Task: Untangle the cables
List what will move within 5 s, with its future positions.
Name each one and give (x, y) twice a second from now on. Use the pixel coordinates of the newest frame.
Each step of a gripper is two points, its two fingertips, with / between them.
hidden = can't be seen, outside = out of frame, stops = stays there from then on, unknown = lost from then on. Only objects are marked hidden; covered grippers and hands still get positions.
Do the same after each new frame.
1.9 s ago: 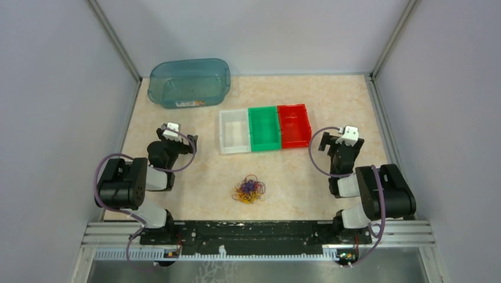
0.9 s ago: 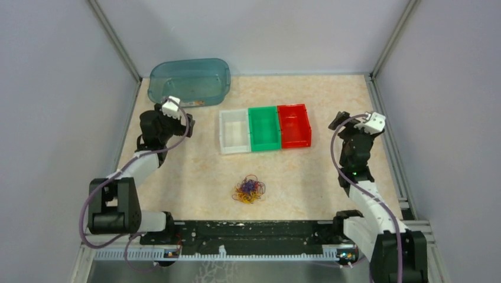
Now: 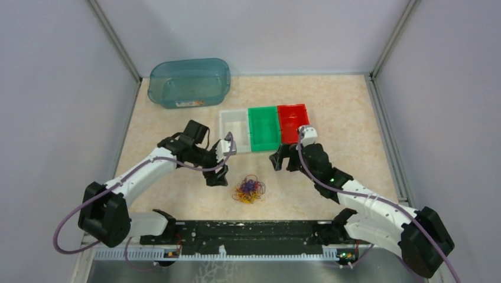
purple cable: (250, 186) (250, 186) (250, 186) (250, 183) (249, 180) (248, 179) (248, 177) (244, 171) (241, 163) stops
purple cable: (249, 186) (249, 186) (249, 186) (249, 183) (248, 181) (247, 180) (247, 179) (244, 173) (241, 166) (244, 174) (243, 179)
purple cable: (250, 187) (250, 187) (250, 186) (250, 184) (249, 182) (249, 180) (249, 180) (246, 174) (242, 166) (245, 175) (244, 180)
red cables: (250, 188) (250, 188) (250, 188) (249, 186) (248, 183) (247, 182) (247, 181) (245, 177) (241, 169) (243, 177) (242, 182)
yellow cables: (247, 195) (247, 195) (247, 195) (246, 191) (245, 189) (244, 188) (244, 188) (243, 183) (240, 174) (241, 182) (240, 186)
robot's left gripper: (225, 167)/(228, 184) (237, 178)/(237, 194) (241, 184)/(241, 194) (238, 184)/(238, 185) (240, 177)/(240, 177) (237, 175)/(237, 178) (238, 172)/(239, 172) (238, 156)/(238, 156) (237, 155)/(237, 155) (238, 159)/(238, 159) (240, 152)/(240, 152)
robot's right gripper: (270, 156)/(290, 153) (273, 158)/(291, 156) (275, 162)/(289, 159) (277, 162)/(287, 161) (272, 164)/(282, 161) (270, 165)/(280, 162) (270, 165)/(280, 163) (261, 165)/(278, 159) (244, 163)/(263, 154) (239, 158)/(258, 150) (235, 157)/(252, 152)

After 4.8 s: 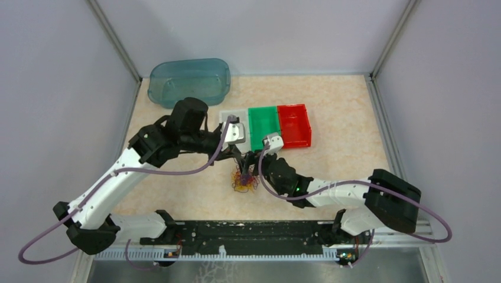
purple cable: (243, 170) (235, 159) (231, 140) (231, 103) (231, 113) (237, 128) (231, 127) (226, 120) (229, 109) (230, 101) (232, 109)
red cables: (244, 179) (238, 186) stops
yellow cables: (243, 183) (236, 191) stops
robot's left gripper: (241, 155)/(241, 155) (233, 139)/(233, 139) (226, 111)/(226, 111) (208, 71)/(208, 71) (217, 77)/(217, 77) (232, 99)/(232, 99) (223, 97)/(223, 97) (219, 82)/(219, 82) (220, 77)/(220, 77) (217, 55)/(217, 55) (220, 75)/(220, 75)
robot's right gripper: (236, 156)/(254, 150) (239, 159)/(254, 156) (243, 163)/(256, 161) (245, 167)/(259, 165) (248, 160)/(263, 158) (256, 149)/(273, 146) (264, 147)/(282, 146) (267, 147)/(284, 147) (268, 148)/(284, 148) stops

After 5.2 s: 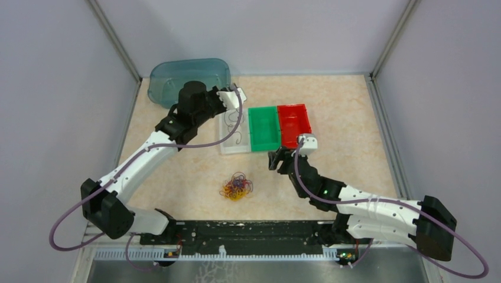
purple cable: (234, 121) (232, 127) (234, 134) (236, 135) (237, 133) stops
purple cable: (238, 184) (238, 184) (238, 184) (238, 184) (238, 184) (238, 184) (238, 184) (238, 183) (234, 178) (225, 173) (224, 177)
purple cable: (240, 184) (240, 184) (240, 184) (240, 184) (240, 184) (240, 184) (240, 184) (240, 183) (236, 179) (227, 175) (226, 177)
red cables: (236, 187) (236, 187) (236, 187) (236, 187) (236, 187) (236, 187) (236, 187) (236, 186) (233, 183) (226, 179) (225, 182)
yellow cables: (236, 192) (236, 192) (236, 192) (236, 192) (236, 192) (236, 192) (236, 192) (235, 191) (233, 187) (228, 182) (227, 186)
robot's left gripper: (222, 93)/(222, 93) (224, 104)/(224, 104) (229, 123)/(229, 123) (233, 130)/(233, 130) (227, 120)/(236, 135) (226, 125)/(232, 146) (219, 177)/(219, 192) (224, 181)/(224, 188) (225, 180)/(225, 180) (227, 168)/(227, 168) (223, 163)/(224, 173)
robot's right gripper: (270, 151)/(285, 152) (271, 150)/(286, 151) (272, 152)/(287, 153) (272, 152)/(287, 153) (273, 152)/(287, 153) (270, 155)/(285, 155) (264, 162)/(279, 160) (261, 164)/(275, 162) (255, 165)/(270, 162) (240, 165)/(256, 158) (239, 168)/(253, 161)

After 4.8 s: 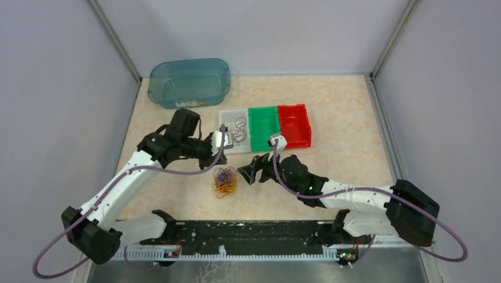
purple cable: (224, 177) (225, 177) (225, 177) (226, 172) (228, 168) (229, 166) (230, 165) (232, 167) (232, 166) stops
purple cable: (225, 177) (226, 177) (226, 177) (227, 174) (229, 170) (230, 168) (232, 167) (233, 168) (234, 167) stops
red cables: (225, 182) (225, 183) (225, 183) (226, 178) (228, 173) (228, 170) (228, 168) (230, 172) (230, 170) stops
yellow cables: (227, 185) (227, 186) (227, 186) (226, 183) (228, 179) (229, 173) (229, 170) (231, 176) (232, 177) (233, 174) (234, 172)
robot's left gripper: (226, 161)/(227, 163) (218, 167)/(222, 179) (219, 166)/(224, 171) (222, 169)/(222, 169) (227, 152)/(227, 152) (228, 157)/(228, 157) (229, 157)/(229, 157) (229, 156)/(229, 156) stops
robot's right gripper: (238, 168)/(253, 160) (243, 167)/(257, 161) (244, 167)/(257, 161) (245, 166)/(258, 161) (236, 165)/(252, 157) (232, 157)/(248, 149) (230, 159)/(246, 151) (228, 157)/(243, 149) (229, 154)/(244, 146) (232, 151)/(247, 144) (228, 150)/(245, 142)

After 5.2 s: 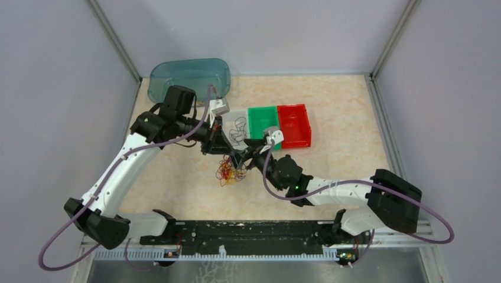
purple cable: (233, 162) (238, 158) (235, 153) (230, 133) (221, 110) (197, 79) (207, 101) (222, 124) (221, 132) (224, 128) (224, 125)
purple cable: (237, 165) (243, 166) (245, 159) (253, 162) (260, 166) (261, 173) (246, 176) (240, 180) (239, 185) (240, 188) (242, 188)
red cables: (229, 170) (235, 175) (228, 174) (233, 163) (236, 152) (222, 137) (214, 143) (229, 149) (218, 162) (225, 156) (228, 147)
yellow cables: (231, 174) (236, 178) (229, 180) (236, 169) (239, 157) (227, 140) (210, 154) (236, 156) (223, 170) (230, 167) (232, 159)
robot's left gripper: (235, 153)/(235, 153) (237, 137)/(237, 137) (235, 121)/(235, 121) (229, 106)/(229, 106) (199, 57)/(199, 57) (165, 22)/(165, 22) (199, 63)/(199, 63) (209, 88)/(209, 88) (211, 92)/(211, 92) stops
robot's right gripper: (227, 148)/(243, 139) (230, 155)/(245, 147) (236, 160)/(250, 155) (244, 163)/(250, 162) (253, 171)/(258, 170) (261, 177)/(267, 176) (252, 160)/(270, 155) (230, 157)/(244, 147) (224, 158)/(237, 148) (229, 161)/(241, 153) (231, 144)/(242, 140)

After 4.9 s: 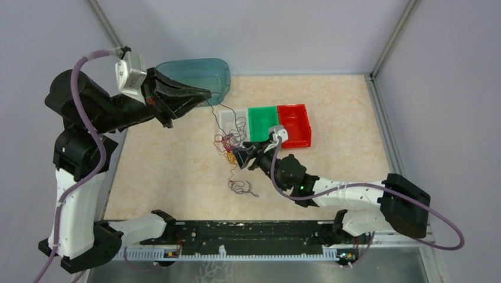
purple cable: (225, 125) (221, 125) (208, 108) (189, 86) (165, 73) (229, 108) (231, 122) (238, 122) (236, 119) (232, 119) (236, 127)
red cables: (228, 146) (227, 157) (237, 158) (250, 162) (258, 187) (262, 192) stops
yellow cables: (233, 158) (225, 171) (236, 171) (248, 171) (244, 189) stops
robot's left gripper: (210, 92)/(210, 92) (207, 90)/(207, 90) (196, 73)/(196, 73) (144, 25)/(144, 25) (143, 28)/(143, 28) (208, 70)/(208, 70) (229, 87)/(229, 87) (235, 93)/(235, 93) (228, 85)/(228, 85) (225, 84)/(225, 84) (232, 101)/(232, 101)
robot's right gripper: (231, 147)/(242, 142) (234, 143)/(241, 140) (250, 160)/(250, 160) (271, 176)/(271, 176) (272, 176)/(274, 176) (263, 170)/(274, 168) (268, 172)/(279, 171) (273, 167)/(285, 167) stops

